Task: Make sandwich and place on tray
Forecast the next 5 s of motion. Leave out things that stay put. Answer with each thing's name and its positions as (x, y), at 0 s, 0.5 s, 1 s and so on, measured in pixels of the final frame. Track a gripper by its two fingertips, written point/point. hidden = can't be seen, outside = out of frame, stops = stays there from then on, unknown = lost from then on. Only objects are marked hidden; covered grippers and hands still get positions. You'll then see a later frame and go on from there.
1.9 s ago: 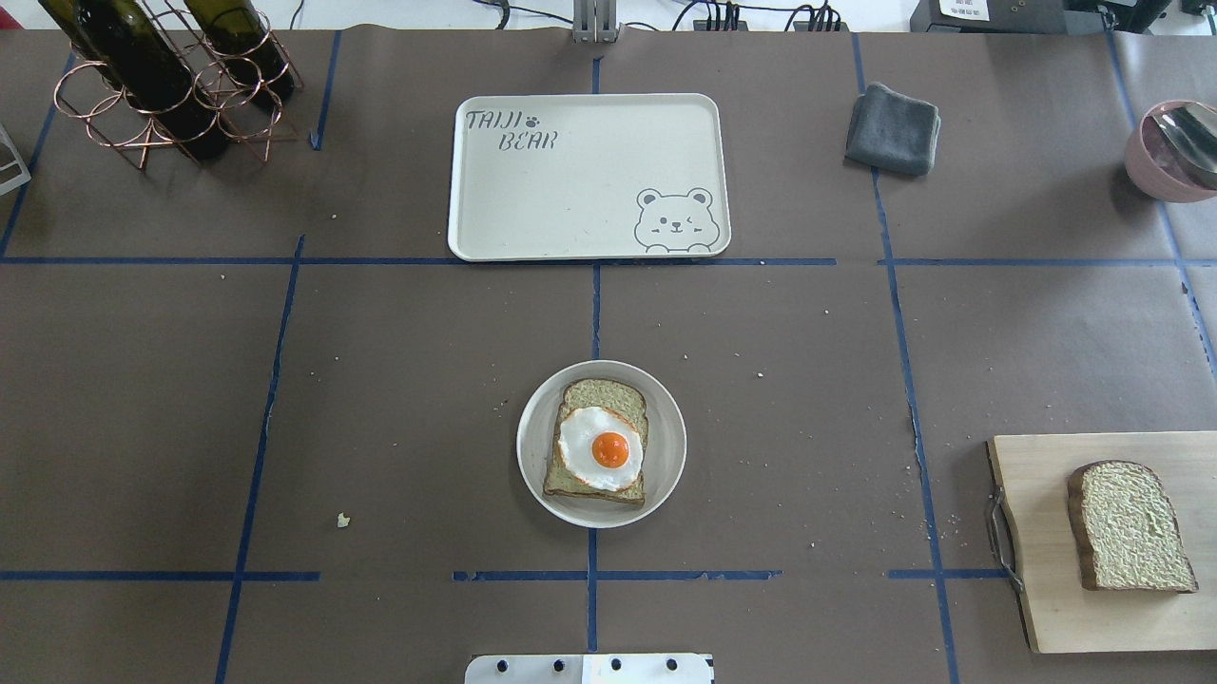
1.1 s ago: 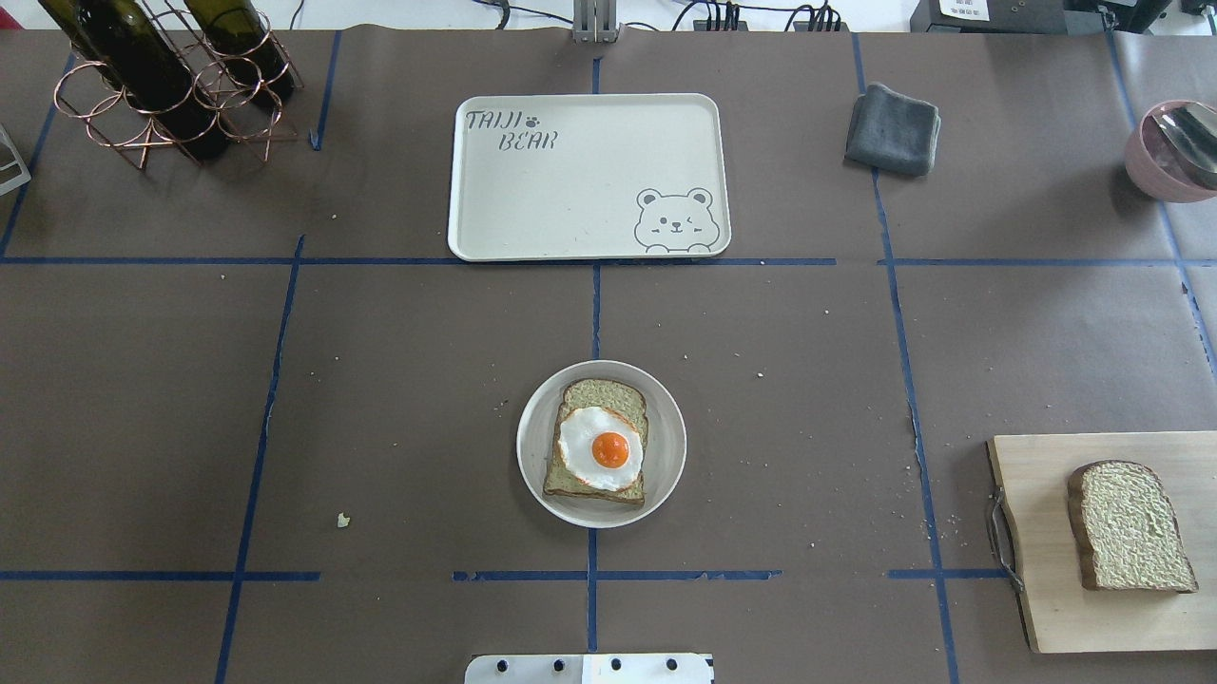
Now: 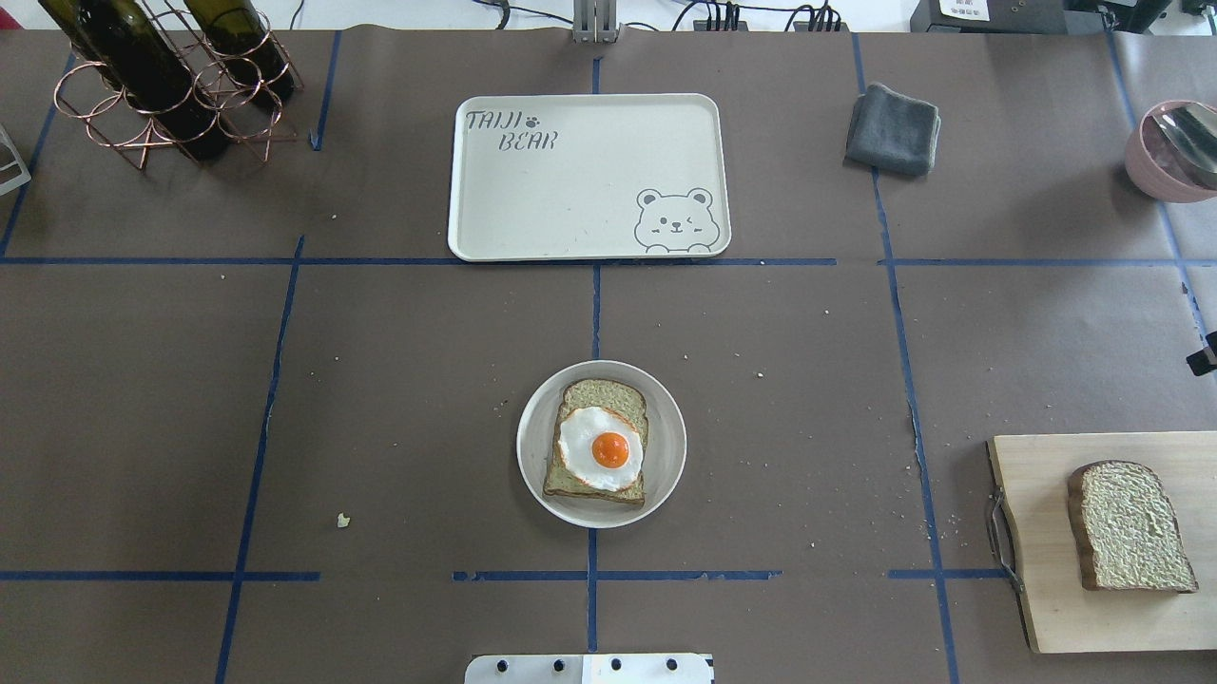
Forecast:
plain bread slice: (1129, 526) (1129, 526) (1129, 526) (1129, 526) (1129, 526) (1129, 526) (1124, 531) (1113, 534) (1011, 495) (887, 447) (770, 419)
robot's right gripper: (1193, 368)/outside (1159, 446)/outside (1142, 474)/(1206, 469) (1139, 490)/(1195, 490) (1136, 501)/(1179, 502) (1146, 505)/(1161, 506) (1151, 510)/(1155, 510) (1147, 511)/(1150, 511) (1134, 495)/(1136, 495) (993, 418)/(996, 418) (779, 399)/(782, 400)

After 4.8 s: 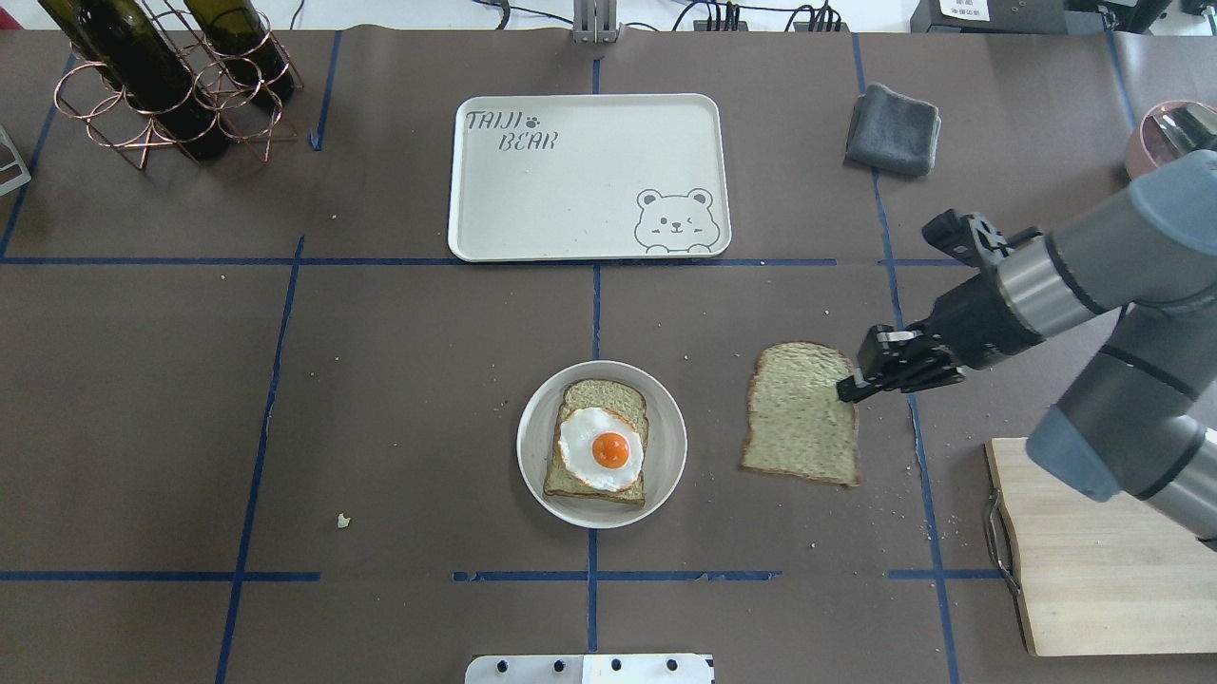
plain bread slice: (802, 414) (698, 429) (601, 443) stops
robot's left gripper: outside outside outside outside outside outside outside outside (145, 302)/(203, 303) (379, 375)/(435, 366) (477, 423)/(518, 416)
robot's right gripper: (844, 393)/(847, 394) (673, 420)/(677, 420) (645, 422)/(649, 423) (646, 423)/(650, 424) (645, 419)/(649, 420) (646, 416)/(650, 416) (628, 414)/(662, 420) (646, 373)/(697, 385) (752, 278)/(815, 304) (793, 268)/(854, 293) (795, 270)/(856, 294)

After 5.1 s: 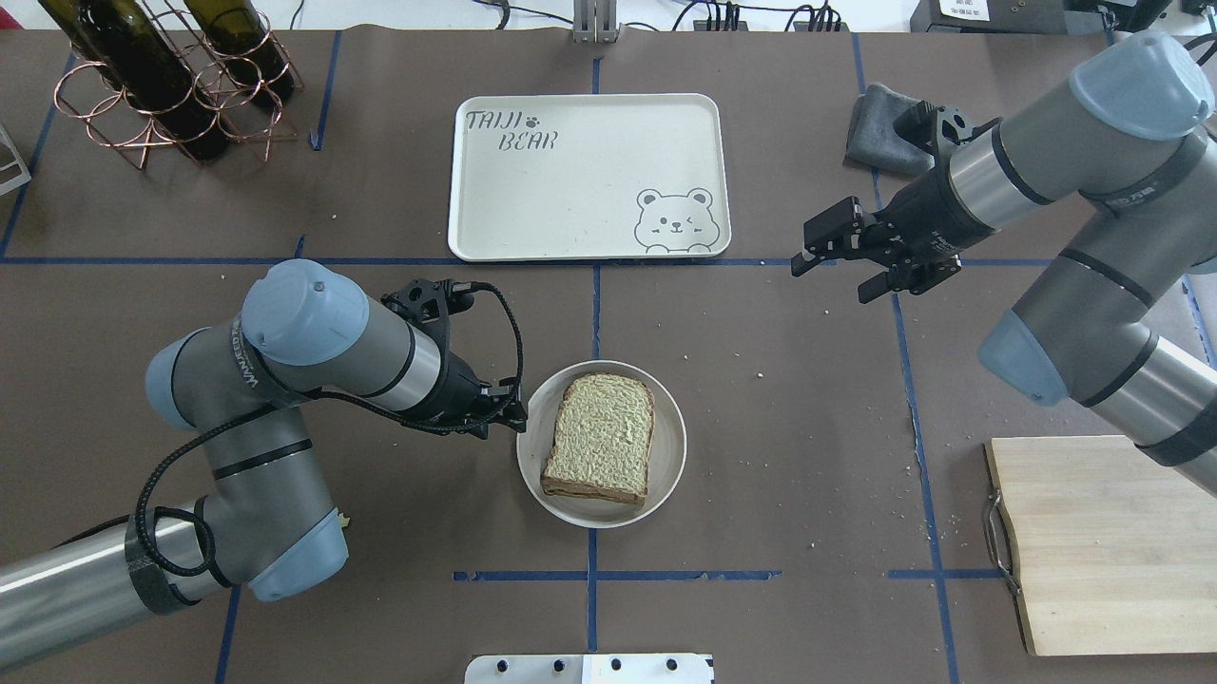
plain bread slice: (601, 435) (601, 435) (601, 435) (604, 432) (618, 402) (616, 290) (609, 188) (600, 169) (601, 158) stops
round white plate: (601, 443) (601, 443) (601, 443) (605, 441) (615, 414) (616, 304) (608, 205) (598, 182) stops
bread slice with egg: (597, 443) (597, 443) (597, 443) (601, 440) (617, 415) (618, 311) (612, 213) (602, 191) (603, 179) stops
fried egg: hidden hidden hidden hidden hidden (620, 309) (614, 207) (605, 185) (606, 173) stops
robot's left gripper: (485, 430)/(524, 423) (509, 449)/(535, 445) (519, 448)/(537, 445) (526, 447)/(534, 446) (541, 433)/(544, 433) (543, 340)/(546, 339) (552, 240)/(554, 238) (545, 222)/(547, 220) (550, 220)/(552, 218) (551, 225)/(559, 216) (516, 239)/(535, 220)
robot's right gripper: (795, 270)/(857, 295) (798, 273)/(859, 297) (803, 275)/(864, 299) (805, 276)/(866, 301) (805, 277)/(866, 301) (817, 271)/(878, 296) (825, 267)/(886, 294) (828, 271)/(889, 298) (829, 272)/(890, 299) (830, 272)/(890, 299) (838, 265)/(899, 293)

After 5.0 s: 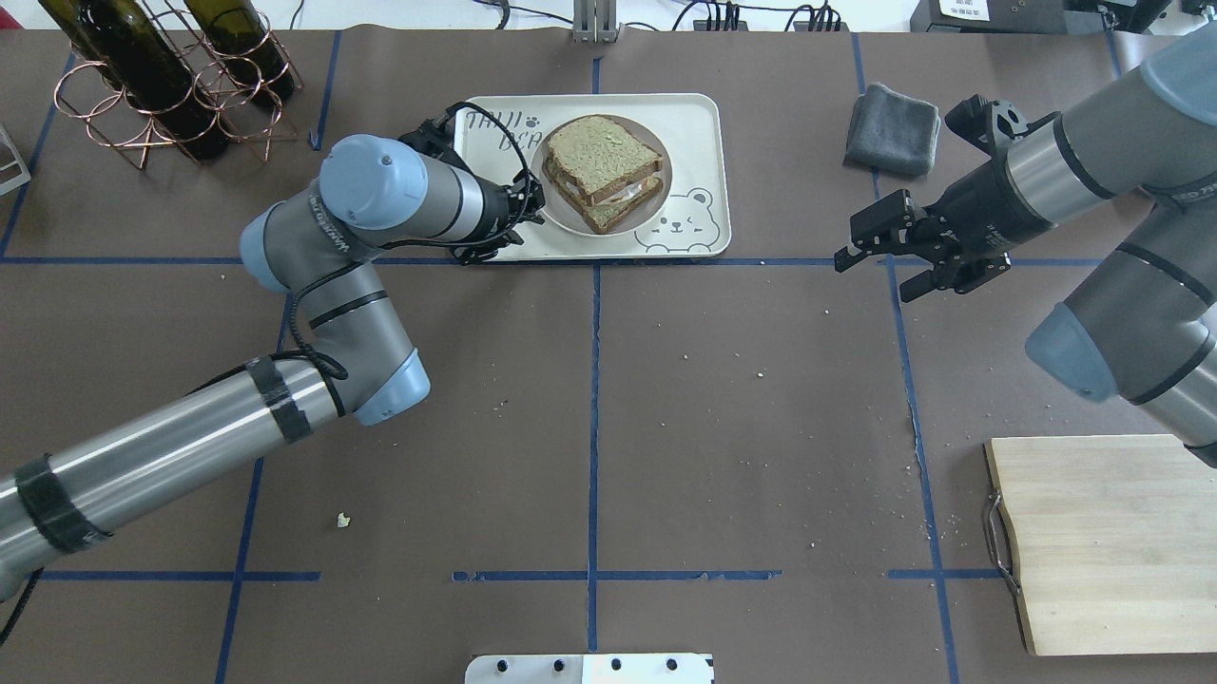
robot's left gripper: (519, 237)/(538, 218) (364, 268)/(388, 257) (48, 253)/(77, 257) outside outside outside outside outside outside stops
robot's right gripper: (837, 267)/(898, 294) (905, 243)/(964, 265) (1057, 201)/(1119, 206) (1186, 199)/outside (1205, 223)/outside (1200, 221)/outside (1201, 217)/outside (1205, 220)/outside outside outside outside

